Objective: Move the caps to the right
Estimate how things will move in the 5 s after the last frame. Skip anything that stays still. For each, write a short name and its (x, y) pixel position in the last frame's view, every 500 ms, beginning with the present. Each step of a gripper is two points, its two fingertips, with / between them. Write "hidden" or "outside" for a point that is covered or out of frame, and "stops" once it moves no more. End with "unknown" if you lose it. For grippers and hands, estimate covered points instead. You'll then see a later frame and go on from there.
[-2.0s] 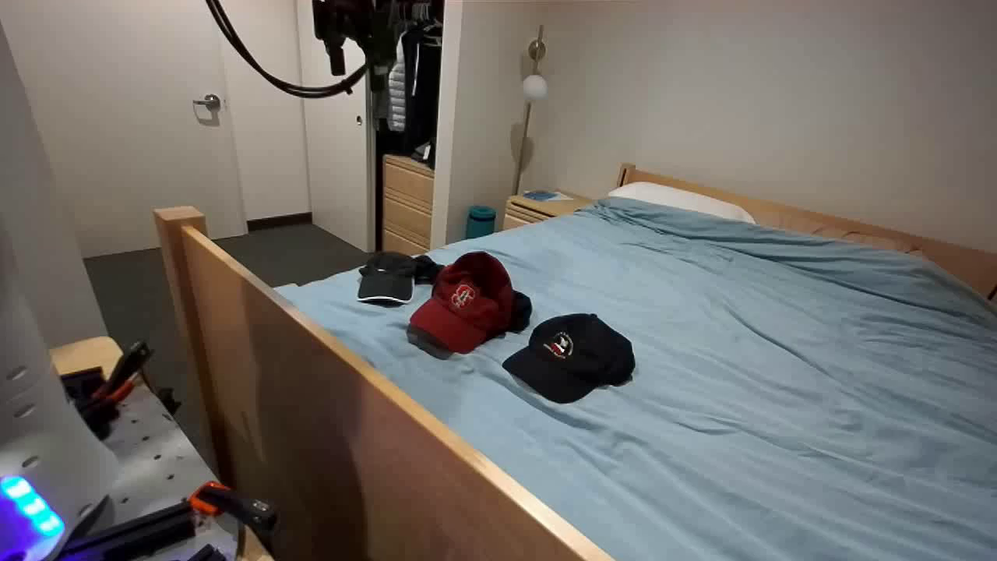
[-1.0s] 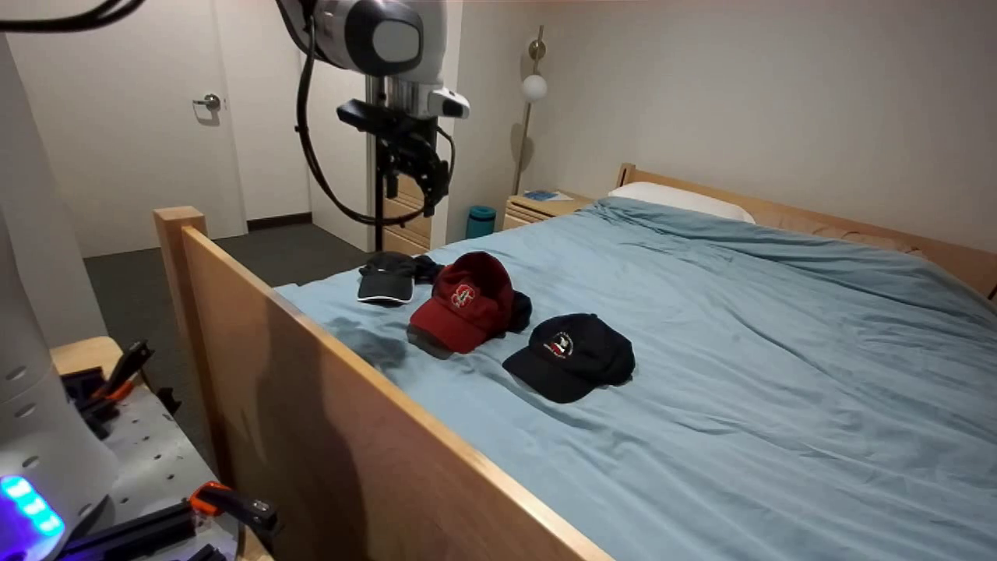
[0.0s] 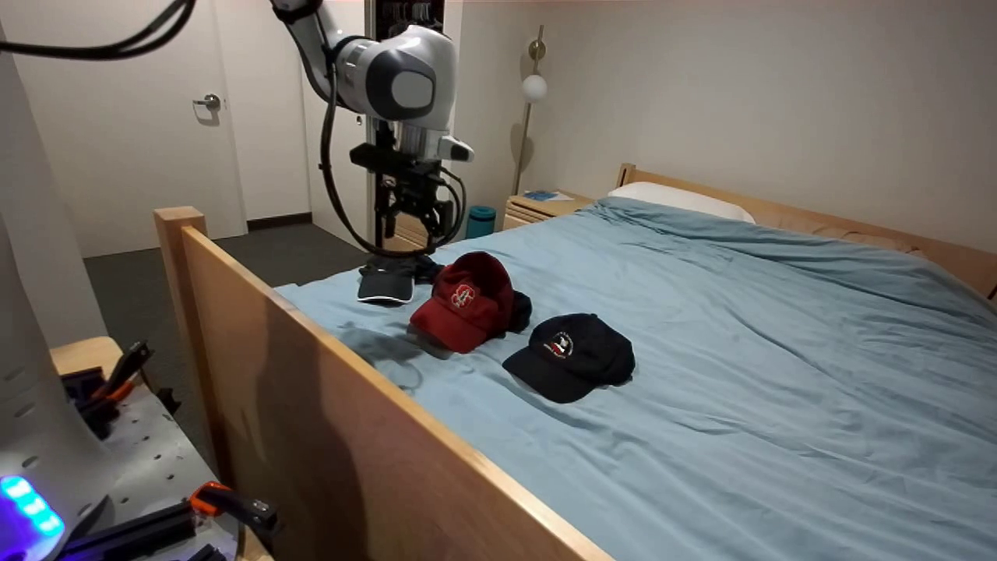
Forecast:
dark red cap: (463, 302) (463, 302) (463, 302) (463, 302) (464, 302) (467, 300) (469, 298) (479, 292) (490, 282) stops
black and orange-red cap: (460, 310) (460, 310) (460, 310) (460, 310) (460, 309) (463, 306) (465, 303) (471, 294) (477, 283) stops
gripper: (429, 253)/(391, 239) (426, 266)/(384, 253) (454, 275)/(409, 279) (460, 278)/(417, 285) (466, 304)/(422, 311) (451, 332)/(407, 336) (464, 318)/(425, 330) (469, 308)/(441, 322) (476, 292)/(466, 298) (469, 290)/(468, 291) (468, 285)/(466, 286)

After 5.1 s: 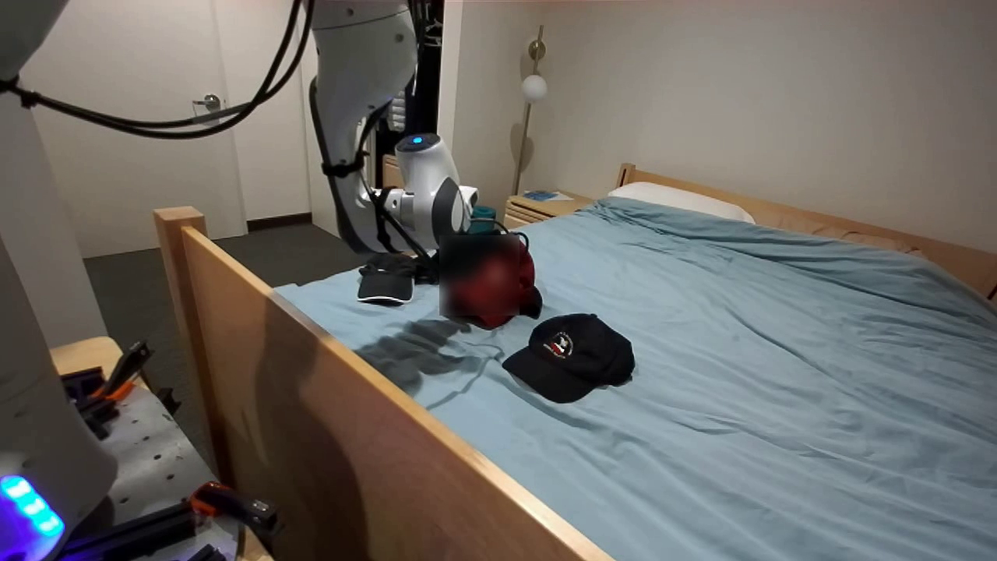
dark red cap: (492, 282) (492, 283) (492, 283) (492, 284) (492, 285) (494, 288) (499, 293) (507, 302) (516, 314) stops
gripper: (469, 285)/(467, 286) (462, 285)/(445, 292) (475, 274)/(443, 290) (489, 267)/(456, 283) (480, 288)/(446, 301) (483, 290)/(449, 305) (486, 300)/(451, 314) (508, 316)/(472, 332) (514, 323)/(478, 339) (519, 319)/(484, 337) (516, 328)/(496, 339)

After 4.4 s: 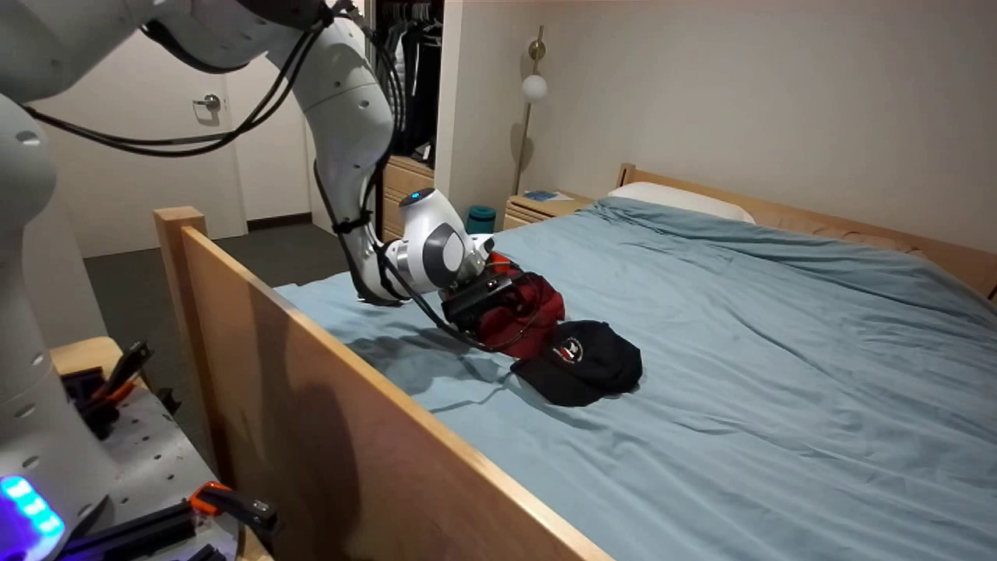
dark red cap: (519, 313) (519, 309) (519, 304) (527, 286) (587, 238) (603, 252) (580, 283) (565, 315) (607, 349) (650, 383) (665, 411)
gripper: (518, 318)/(483, 336) (516, 327)/(494, 339) (512, 321)/(506, 324) (516, 281)/(515, 282) (573, 236)/(571, 236) (595, 245)/(593, 246) (559, 268)/(557, 269) (543, 297)/(541, 297) (613, 281)/(611, 281) (644, 343)/(642, 343) (651, 402)/(649, 402)

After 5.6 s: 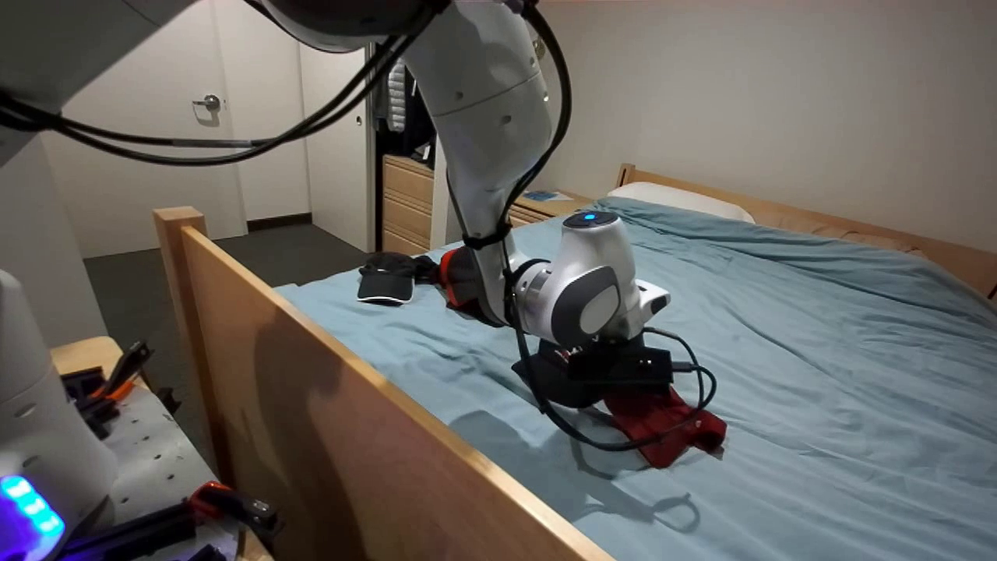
dark red cap: (662, 422) (669, 427) (655, 434) (647, 436) stops
gripper: (632, 407)/(629, 407) (642, 415)/(627, 417) (617, 419)/(580, 425) (601, 400)/(552, 396) (523, 308)/(481, 292) (444, 270)/(406, 259) (429, 274)/(391, 262) (402, 284)/(367, 271) (409, 268)/(375, 261) (407, 275)/(387, 271) (403, 261)/(400, 260)

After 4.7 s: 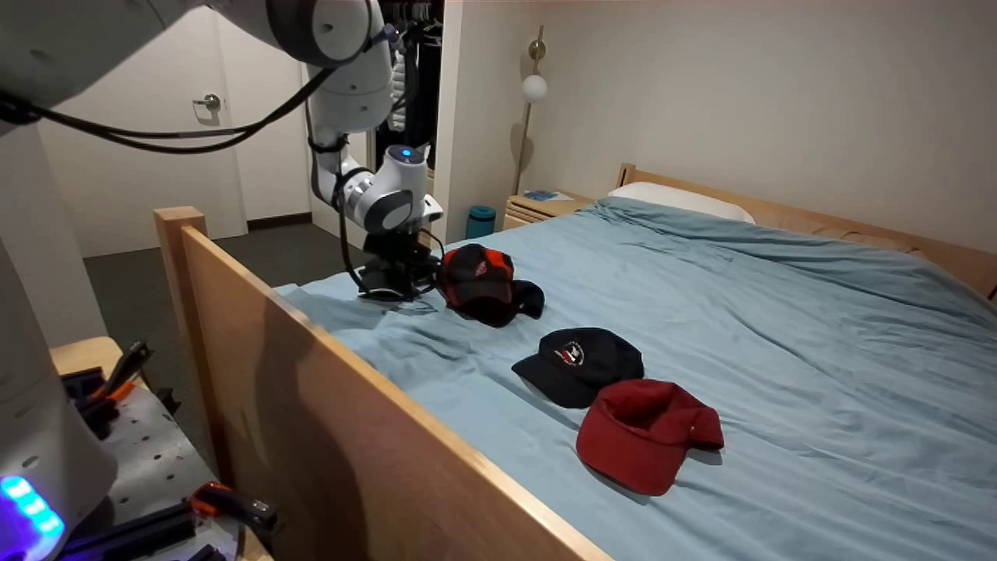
dark cap with white-edged brim: (393, 276) (397, 269) (450, 261) (507, 253) (561, 263) (574, 320) (572, 352) stops
gripper: (407, 273)/(395, 271) (404, 245)/(402, 245) (431, 216)/(429, 215) (500, 197)/(498, 197) (570, 225)/(568, 224) (594, 293)/(592, 292) (592, 340)/(590, 338) (615, 336)/(606, 327) (540, 276)/(517, 256) (482, 271)/(451, 249) (488, 277)/(460, 252)

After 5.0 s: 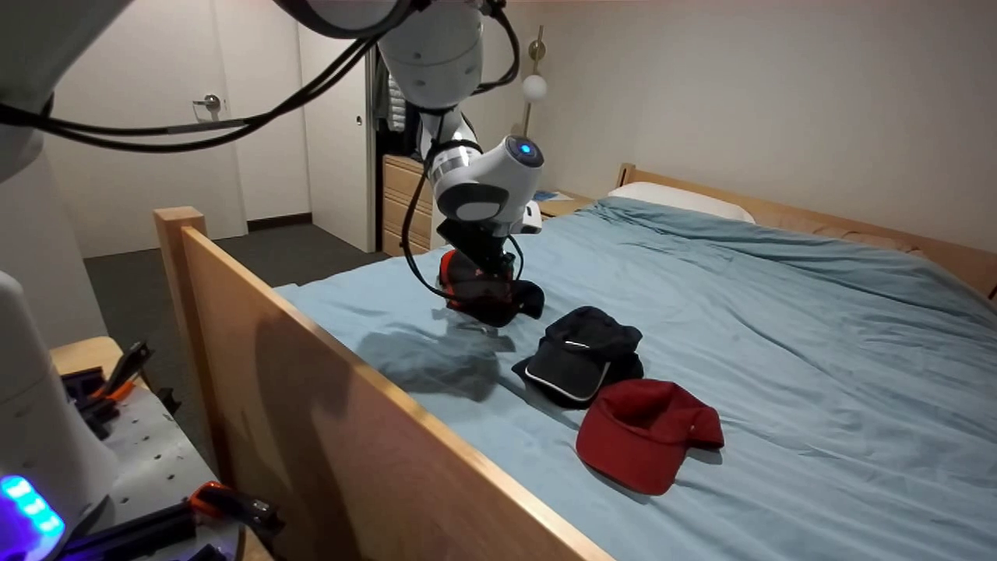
black and orange-red cap: (478, 280) (478, 280) (477, 280) (476, 280) (475, 280) (481, 273) (522, 234) (656, 264) (730, 306) (713, 361) (743, 396)
plain black cap: (498, 298) (498, 298) (498, 298) (498, 298) (498, 298) (501, 298) (519, 296) (522, 296) (523, 296) hidden (523, 296)
gripper: (488, 277)/(460, 252) (515, 284)/(494, 255) (496, 307)/(484, 274) (485, 307)/(475, 273) (486, 293)/(477, 273) (492, 270)/(490, 265) (544, 217)/(543, 215) (650, 234)/(648, 230) (738, 283)/(736, 278) (696, 346)/(695, 341) (752, 378)/(752, 373)

